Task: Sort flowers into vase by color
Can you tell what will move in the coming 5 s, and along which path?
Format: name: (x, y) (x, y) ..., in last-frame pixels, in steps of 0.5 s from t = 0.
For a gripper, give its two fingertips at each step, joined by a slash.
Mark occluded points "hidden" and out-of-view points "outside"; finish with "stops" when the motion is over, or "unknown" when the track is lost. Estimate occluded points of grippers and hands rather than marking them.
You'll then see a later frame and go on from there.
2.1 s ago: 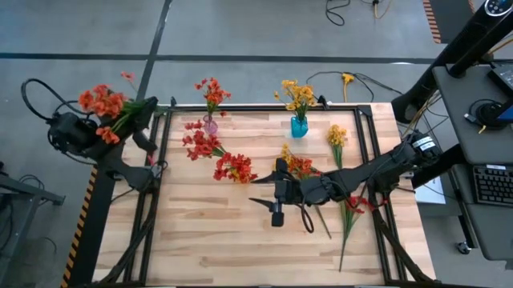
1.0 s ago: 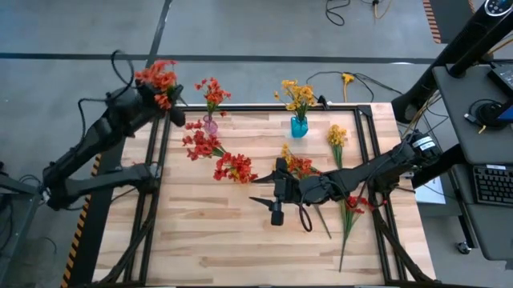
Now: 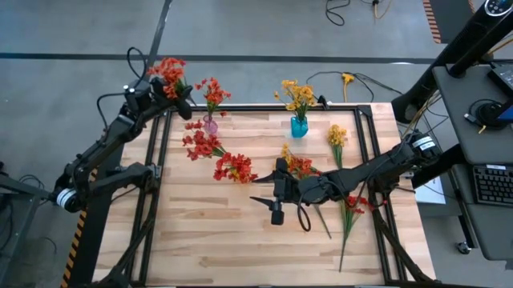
orange flower bunch: (174, 81) (178, 84) (181, 88) (184, 91) (187, 94) (189, 98) stops
robot's left gripper: (191, 86)/(191, 86) (195, 90)/(195, 90) (195, 92)/(196, 92) (197, 93)/(200, 95) (194, 98)/(200, 104) (189, 102)/(198, 110) (179, 108)/(189, 114) (175, 116)/(183, 122) (174, 109)/(177, 122) (185, 122)/(182, 139) (199, 142)/(196, 162)
robot's right gripper: (250, 195)/(252, 182) (250, 195)/(251, 182) (250, 195)/(251, 182) (250, 195)/(251, 182) (250, 195)/(251, 182) (250, 195)/(252, 182) (250, 195)/(252, 182) (250, 195)/(252, 182) (250, 195)/(252, 182) (257, 192)/(258, 178) (275, 189)/(278, 177)

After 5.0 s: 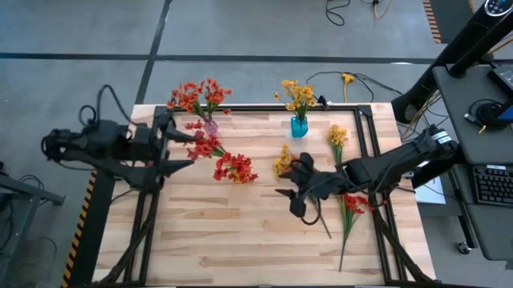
robot's left gripper: (199, 142)/(196, 162) (195, 175)/(195, 197) (195, 216)/(193, 239) (207, 235)/(206, 256) (215, 276)/outside (242, 274)/outside (236, 273)/(231, 280) (219, 264)/(216, 269) (210, 256)/(208, 260) (209, 254)/(207, 258) (208, 246)/(206, 251)
robot's right gripper: (275, 189)/(278, 177) (295, 187)/(300, 177) (298, 186)/(304, 177) (309, 186)/(316, 179) (310, 188)/(317, 180) (308, 190)/(315, 183) (308, 190)/(314, 182) (308, 189)/(315, 182) (304, 188)/(315, 178) (306, 193)/(317, 184) (307, 192)/(317, 183)

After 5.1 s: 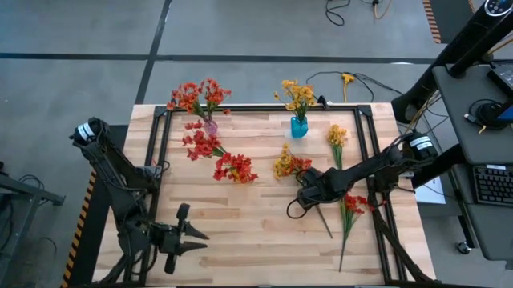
yellow flower bunch: (295, 178) (295, 178) (295, 178) (296, 177) (297, 174) (298, 171) (302, 163) (297, 166) (293, 158) (290, 150) (291, 149)
orange flower bunch: (306, 182) (307, 182) (307, 182) (307, 181) (308, 178) (309, 175) (315, 166) (313, 169) (309, 165) (305, 163) (304, 166)
robot's left gripper: (209, 241)/(207, 246) (208, 233)/(207, 239) (207, 222)/(207, 227) (207, 222)/(207, 227) (208, 222)/(207, 227) (208, 222)/(207, 227) (208, 222)/(207, 227) (208, 222)/(207, 227) (210, 223)/(210, 229) (229, 221)/(230, 234) (243, 224)/(247, 243)
robot's right gripper: (307, 192)/(317, 184) (307, 187)/(317, 178) (315, 179)/(321, 168) (321, 177)/(324, 169) (320, 171)/(320, 171) (323, 170)/(323, 169) (333, 160)/(333, 160) (329, 161)/(329, 161) (325, 155)/(325, 154) (319, 154)/(319, 153) (320, 165)/(320, 165)

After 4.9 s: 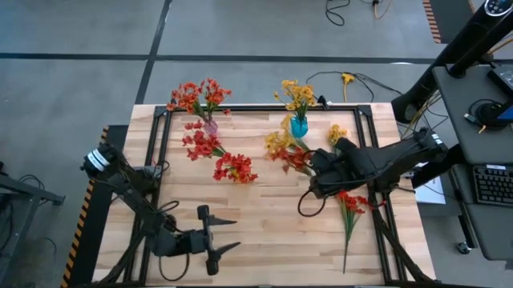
yellow flower bunch: (291, 150) (289, 149) (291, 150) (291, 150) (292, 148) (287, 155) (280, 167) (272, 180) stops
orange flower bunch: (305, 166) (302, 166) (305, 170) (295, 189) (292, 194) (292, 199) (293, 203) (295, 208) (284, 213) (278, 218) (275, 222)
robot's left gripper: (237, 223)/(241, 242) (264, 216)/(269, 234) (285, 197)/(291, 215) (293, 181)/(299, 198) (293, 183)/(299, 199) (298, 180)/(304, 198) (299, 184)/(302, 192) (297, 189)/(298, 192) (294, 191)/(296, 196) (291, 191)/(296, 205) (279, 200)/(282, 217)
robot's right gripper: (321, 165)/(321, 164) (319, 169)/(319, 169) (322, 176)/(322, 175) (322, 176)/(322, 176) (322, 171)/(322, 170) (319, 177)/(319, 175) (316, 182)/(319, 174) (317, 188)/(320, 180) (320, 192)/(324, 183) stops

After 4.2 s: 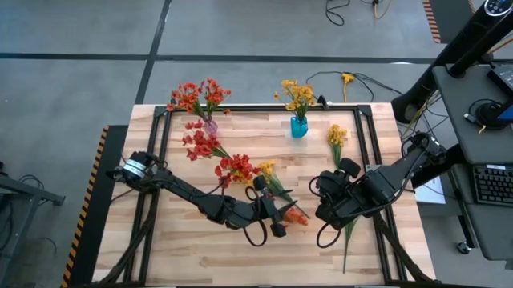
yellow flower bunch: (271, 182) (271, 182) (271, 182) (271, 182) (271, 182) (271, 182) (271, 182) (271, 182) (270, 181) (270, 178) (276, 166)
orange flower bunch: (279, 215) (277, 220) (275, 224) (273, 229) stops
robot's left gripper: (293, 190)/(297, 199) (287, 194)/(292, 210) (273, 205)/(274, 223) (260, 204)/(262, 222) (248, 218)/(248, 237) (238, 220)/(237, 240) (216, 202)/(218, 221) (208, 184)/(212, 203) stops
robot's right gripper: (320, 192)/(324, 183) (320, 193)/(324, 183) (320, 194)/(325, 184) (320, 194)/(325, 184) (302, 200)/(306, 190) (285, 196)/(290, 184) (277, 190)/(282, 178) (274, 192)/(280, 180) (276, 191)/(279, 183) (277, 187)/(278, 185) (282, 173)/(283, 172)

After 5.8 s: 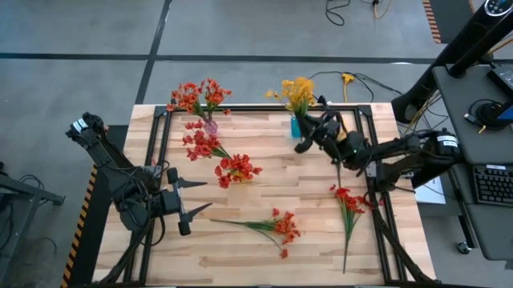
yellow flower bunch: (301, 102) (309, 86) (299, 87) (297, 85) (294, 86) (294, 86) (294, 86) (291, 100) stops
robot's right gripper: (296, 113)/(296, 112) (302, 94)/(302, 93) (294, 94)/(295, 93) (293, 92)/(294, 91) (291, 94)/(292, 93) (290, 94)/(291, 93) (290, 94)/(291, 93) (287, 97)/(293, 92) (290, 101)/(298, 94) (298, 112)/(305, 104) (294, 138)/(299, 131)

